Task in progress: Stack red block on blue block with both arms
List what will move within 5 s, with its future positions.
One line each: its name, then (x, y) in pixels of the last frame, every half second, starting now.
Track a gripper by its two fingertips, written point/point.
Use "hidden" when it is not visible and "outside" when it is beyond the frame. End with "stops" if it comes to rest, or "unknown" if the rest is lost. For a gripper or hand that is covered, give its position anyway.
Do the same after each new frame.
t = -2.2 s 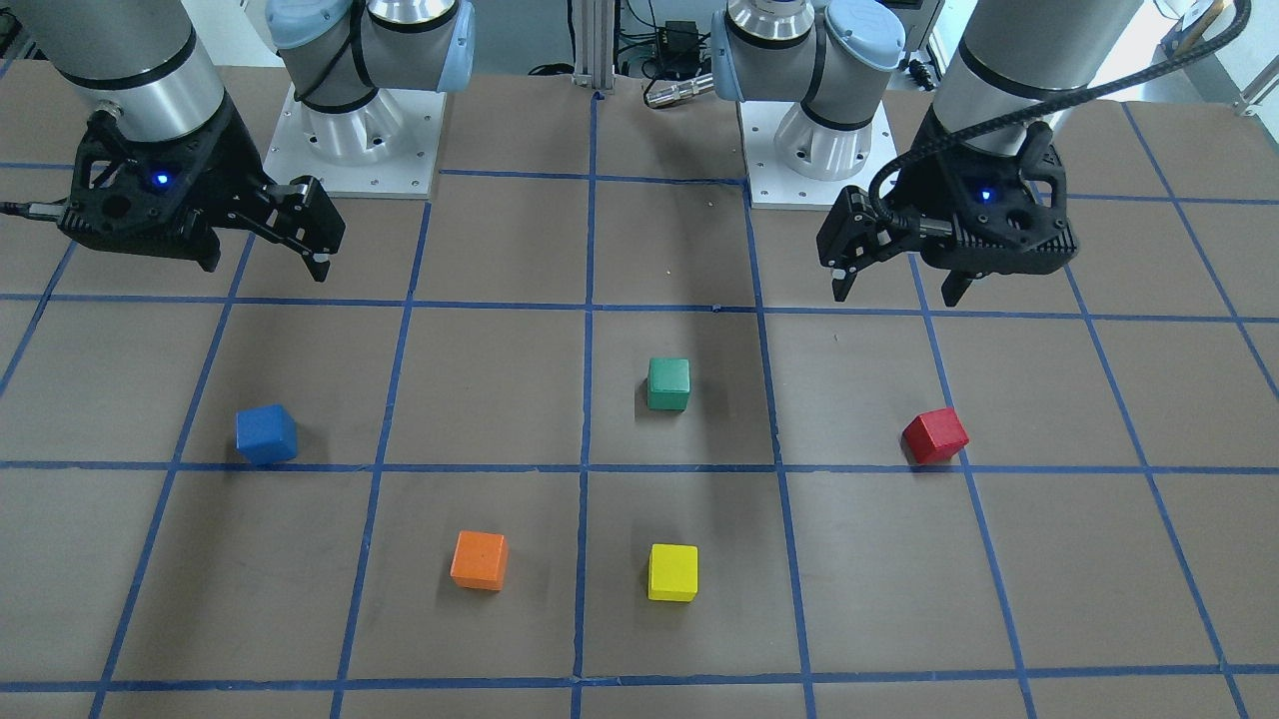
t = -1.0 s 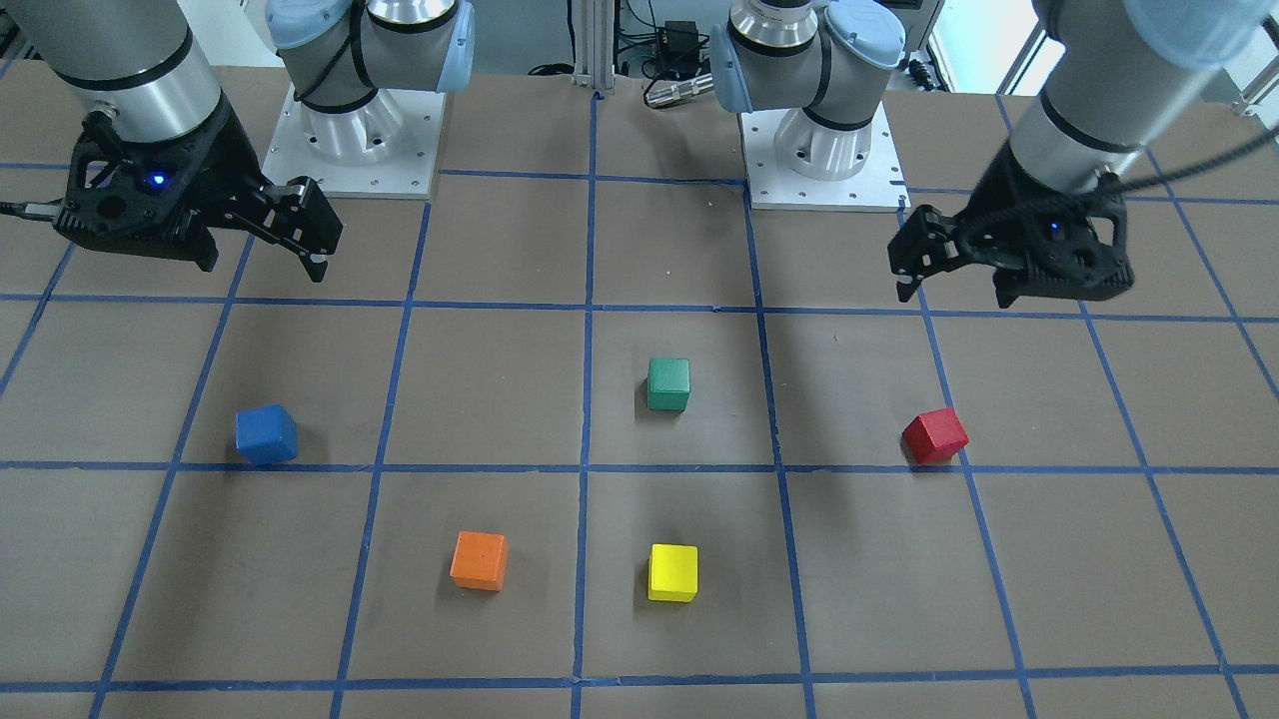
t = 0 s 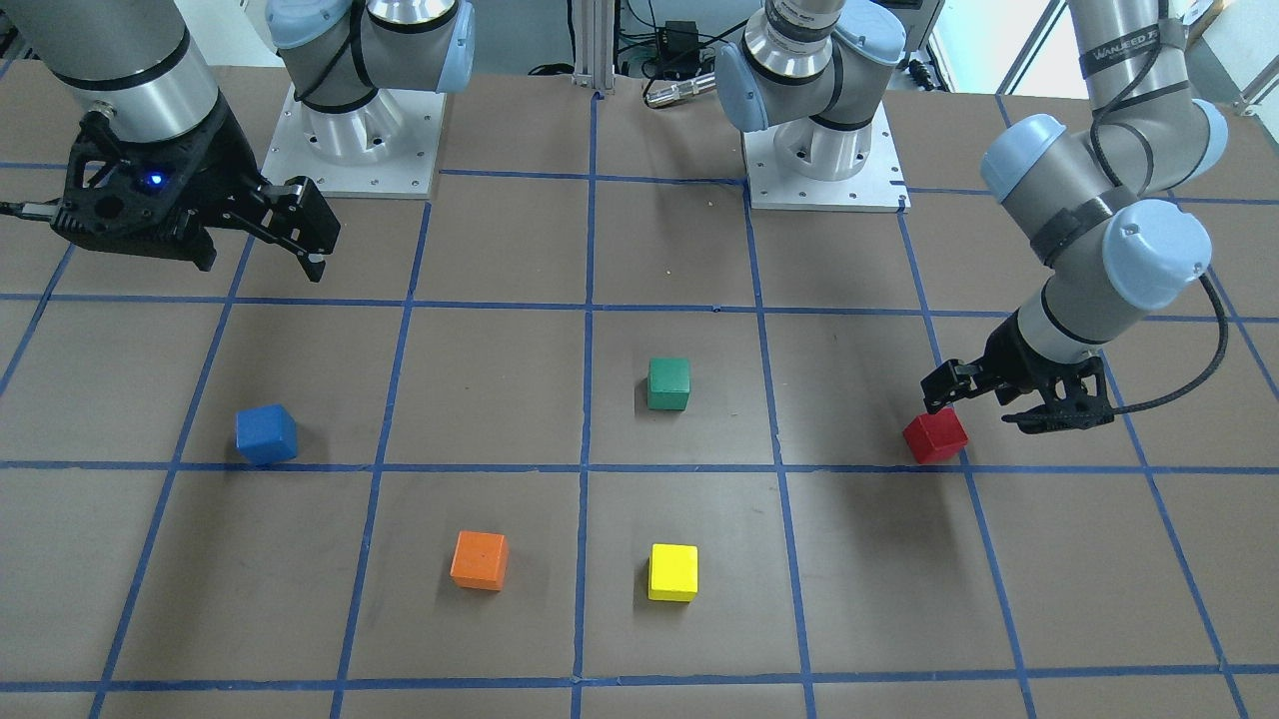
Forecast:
red block: (933, 435) (933, 435) (929, 436) (875, 441) (770, 452) (663, 463) (580, 471) stops
robot's left gripper: (996, 397)/(931, 406) (976, 422)/(916, 431) (953, 430)/(912, 437) (896, 435)/(857, 438) (723, 438)/(679, 433) (636, 448)/(595, 440) (613, 467)/(560, 458) (719, 438)/(635, 425) (895, 350)/(800, 335) (938, 303)/(843, 292) (952, 289)/(857, 282)
robot's right gripper: (317, 275)/(216, 265) (317, 275)/(217, 265) (317, 275)/(217, 265) (318, 275)/(217, 266) (318, 275)/(218, 266) (318, 276)/(218, 266) (318, 275)/(218, 265) (318, 273)/(218, 264) (320, 274)/(220, 264) (329, 287)/(231, 277) (413, 357)/(322, 344)

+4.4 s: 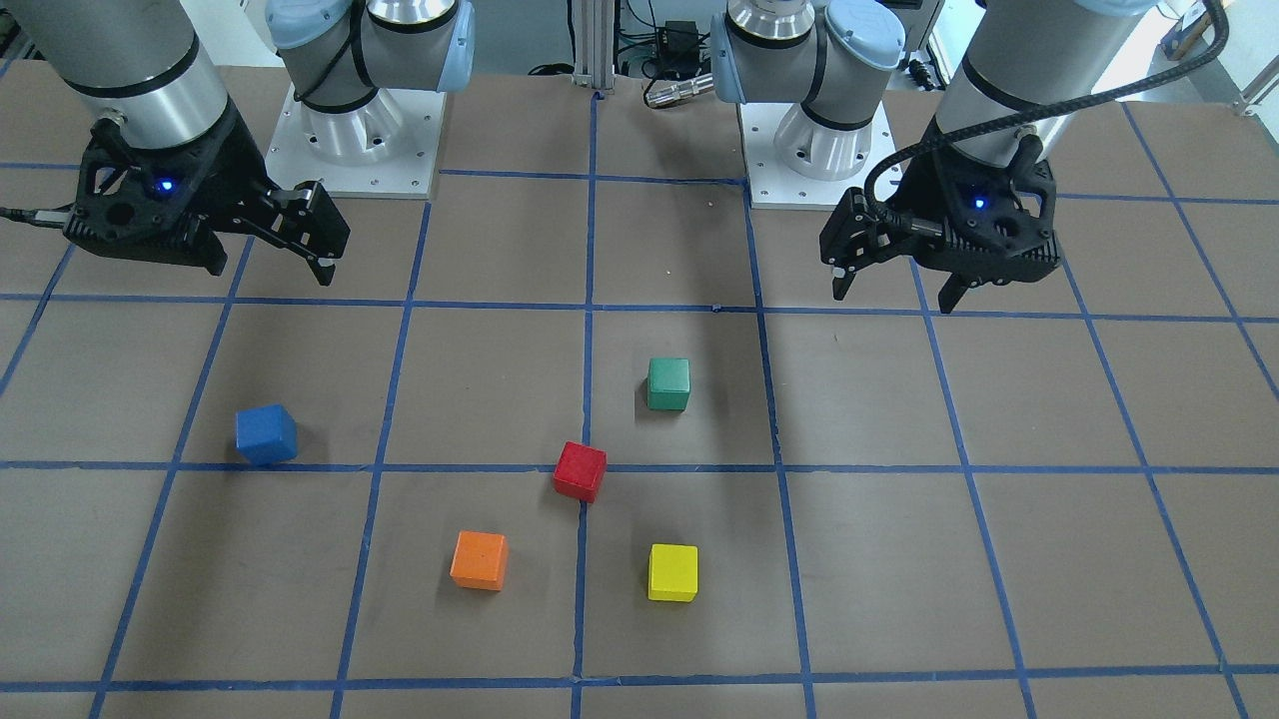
red block: (580, 471) (580, 471) (580, 471) (580, 471) (580, 471) (579, 472) (577, 475) (558, 471) (514, 455) (469, 439) (374, 415)
robot's left gripper: (935, 308)/(840, 296) (950, 288)/(855, 281) (956, 297)/(860, 294) (946, 304)/(847, 299) (952, 316)/(850, 310) (934, 318)/(833, 310) (930, 318)/(830, 309) (927, 319)/(827, 310) (922, 323)/(824, 315) stops
robot's right gripper: (327, 280)/(228, 270) (390, 346)/(297, 333) (493, 421)/(408, 403) (545, 454)/(467, 436) (583, 468)/(510, 448) (608, 471)/(537, 453) (613, 473)/(545, 456) (602, 469)/(560, 458) (591, 455)/(549, 444) (509, 434)/(461, 423) (376, 383)/(322, 377)

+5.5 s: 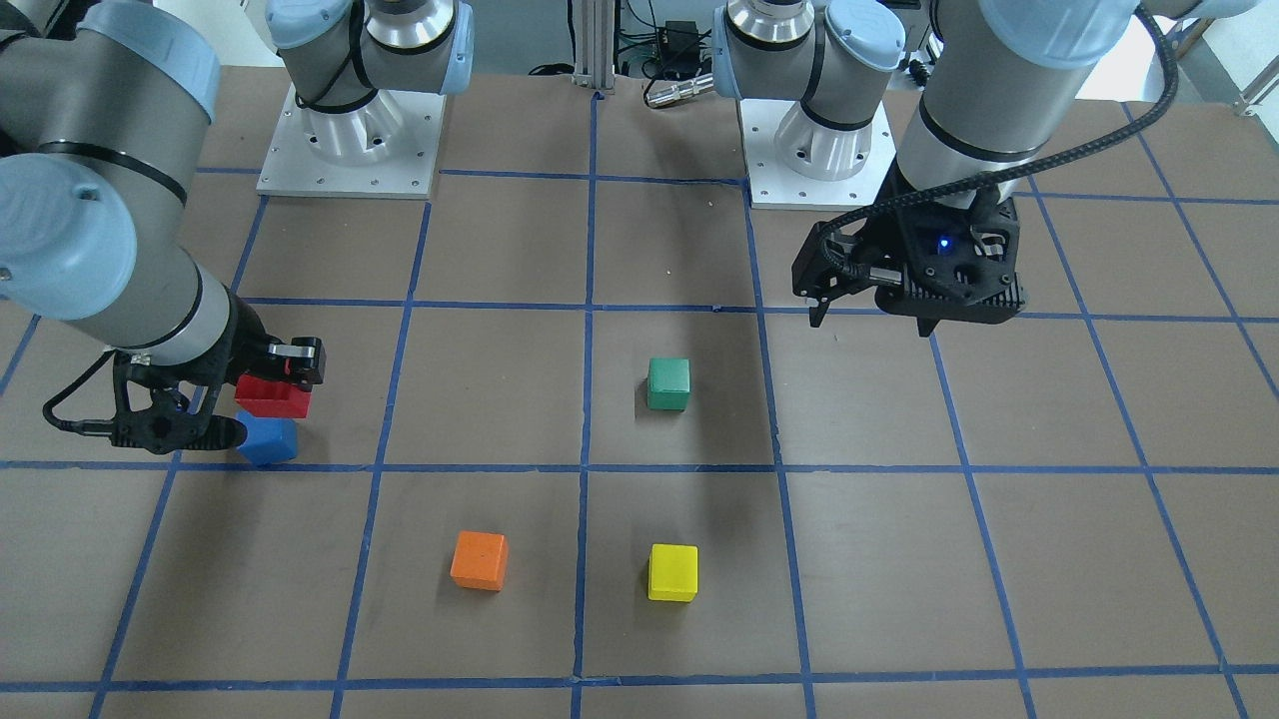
red block: (272, 389) (246, 405) (222, 420) (228, 423) (231, 425) (235, 425) stops
robot's right gripper: (306, 382)/(252, 380) (252, 399)/(200, 404) (254, 407)/(202, 416) (258, 412)/(209, 420) (259, 417)/(211, 424) (266, 415)/(218, 422) (267, 414)/(219, 420) (268, 414)/(220, 421) (268, 413)/(220, 420) (273, 412)/(213, 421) (264, 405)/(180, 416)

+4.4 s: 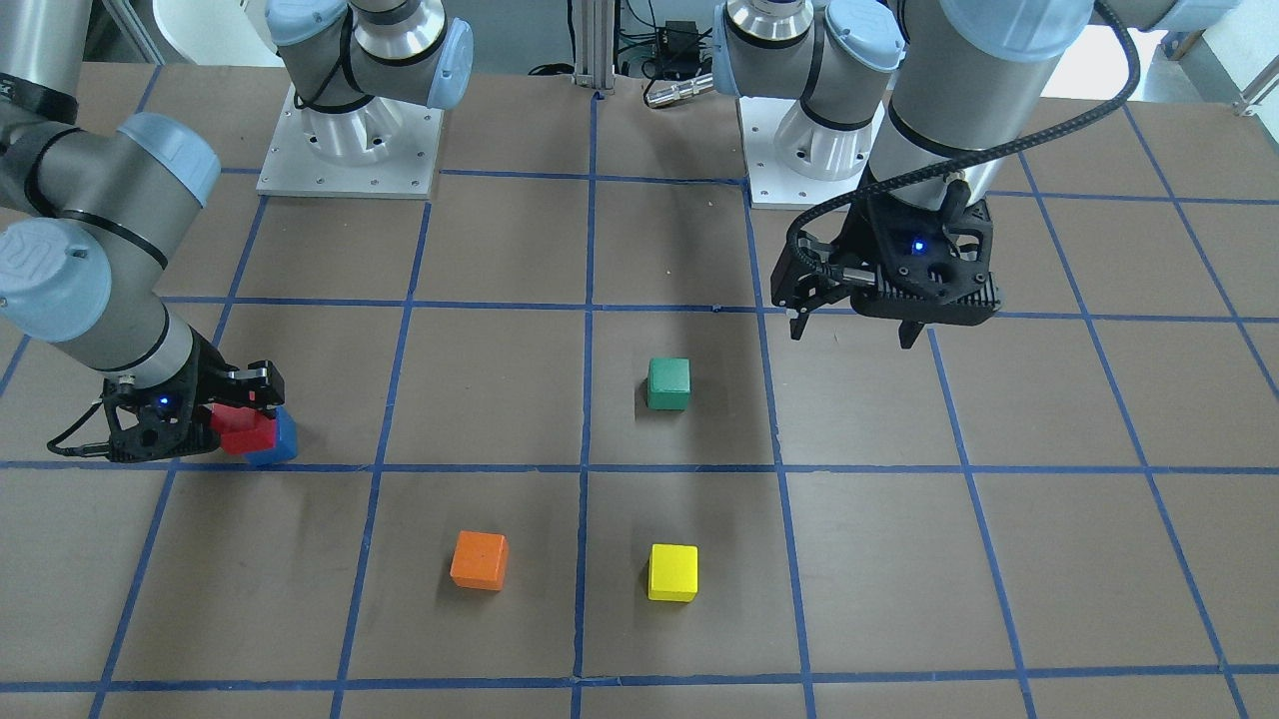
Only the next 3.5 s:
robot's right gripper: (271, 413)/(216, 421) (269, 410)/(189, 420) (225, 358)/(127, 369) (198, 287)/(86, 297) (306, 282)/(200, 289) (351, 272)/(253, 281) (359, 269)/(264, 270) (347, 268)/(253, 258)

